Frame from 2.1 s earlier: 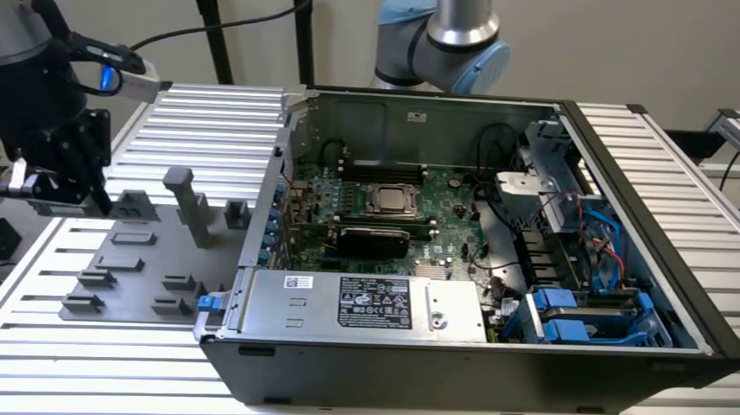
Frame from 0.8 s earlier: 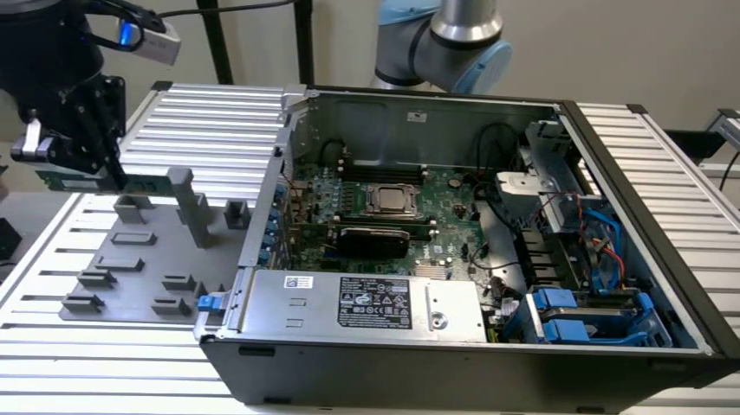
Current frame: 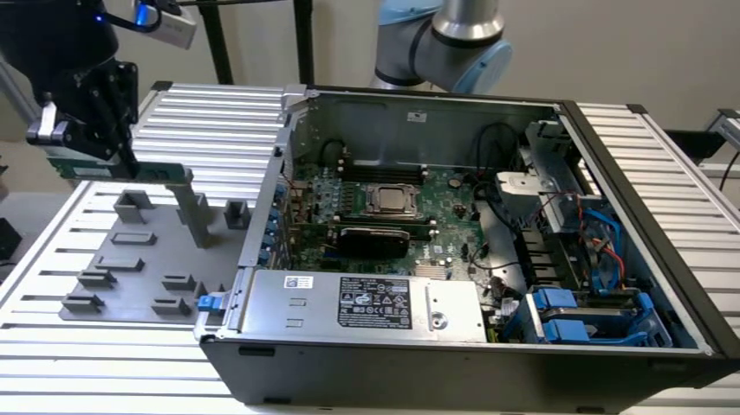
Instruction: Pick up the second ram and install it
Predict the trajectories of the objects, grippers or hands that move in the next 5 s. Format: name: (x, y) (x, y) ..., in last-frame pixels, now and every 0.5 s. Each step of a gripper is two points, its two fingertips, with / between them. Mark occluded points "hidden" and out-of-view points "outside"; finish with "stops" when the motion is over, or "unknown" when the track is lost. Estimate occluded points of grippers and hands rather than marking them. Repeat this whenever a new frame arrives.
green RAM stick: (119, 171) (131, 165) (144, 159) (159, 155) (175, 150) (194, 148) (217, 146) (240, 144) (262, 143) (284, 142) (302, 141)
gripper: (129, 172)/(127, 174) (141, 165)/(140, 168) (154, 160)/(153, 162) (168, 155)/(167, 157) (185, 152)/(184, 154) (205, 150)/(204, 152) (226, 148)/(225, 150) (246, 146)/(246, 149) (268, 145)/(267, 147) (290, 144)/(289, 147) (312, 143)/(311, 146)

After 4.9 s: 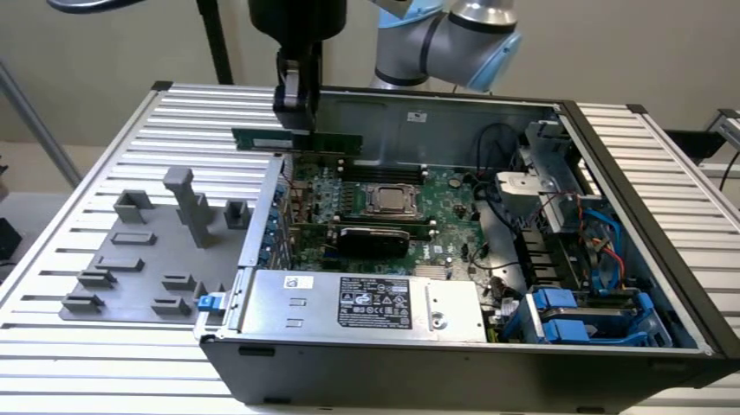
green RAM stick: (297, 142) (323, 140) (343, 139) (355, 136) (363, 135) (370, 134) (375, 135) (380, 137) (385, 139) (390, 144) (395, 149)
gripper: (307, 144)/(307, 146) (329, 143)/(328, 145) (348, 141)/(348, 143) (362, 139)/(362, 141) (370, 137)/(370, 139) (376, 136)/(376, 138) (380, 135)/(380, 137) (384, 138)/(385, 140) (390, 143)/(390, 145) (399, 148)/(400, 150) (402, 154)/(402, 156)

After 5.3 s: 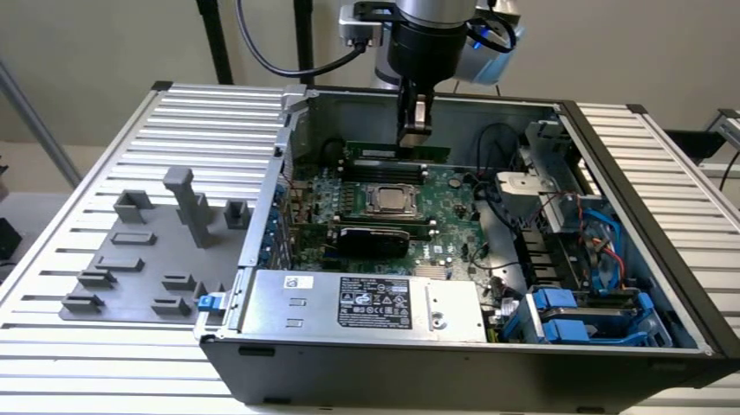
green RAM stick: (398, 152) (398, 152) (398, 152) (396, 154) (394, 158) (394, 163) (393, 169) (392, 174) (392, 180) (391, 187) (391, 193)
gripper: (402, 154)/(402, 156) (402, 154)/(402, 156) (402, 154)/(402, 156) (402, 156)/(402, 158) (398, 161)/(398, 163) (397, 166)/(397, 168) (396, 171)/(396, 173) (396, 176)/(396, 178) (396, 182)/(396, 184) (395, 188)/(396, 190) (395, 195)/(395, 197)

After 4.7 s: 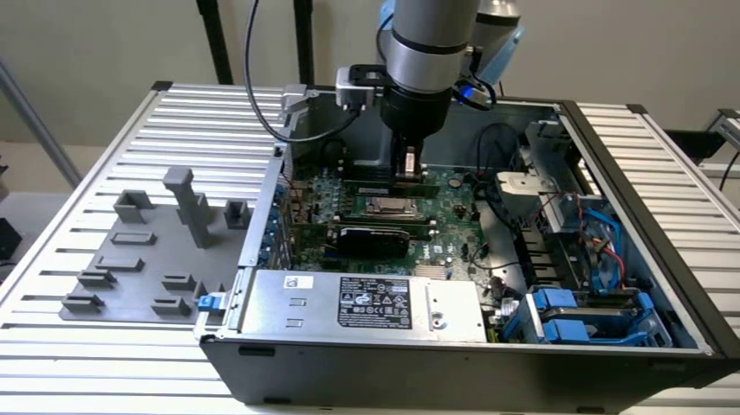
green RAM stick: (391, 189) (391, 195) (390, 200) (390, 205) (389, 210) stops
gripper: (395, 191)/(395, 193) (395, 197)/(395, 199) (394, 202)/(394, 204) (393, 206)/(393, 208) (393, 210)/(393, 212) stops

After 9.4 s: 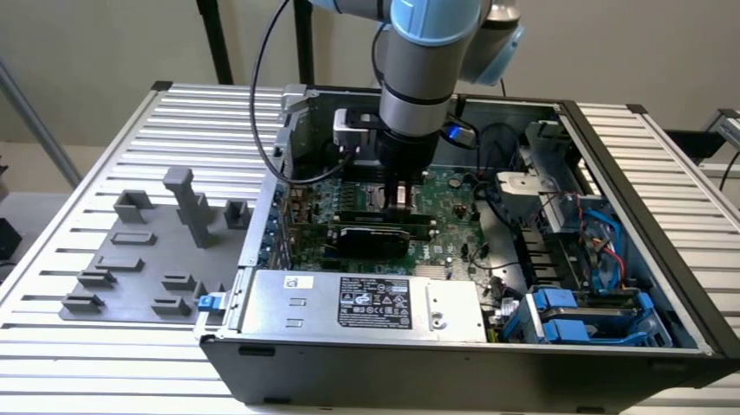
gripper: (389, 213)/(389, 223) (390, 208)/(390, 218) stops

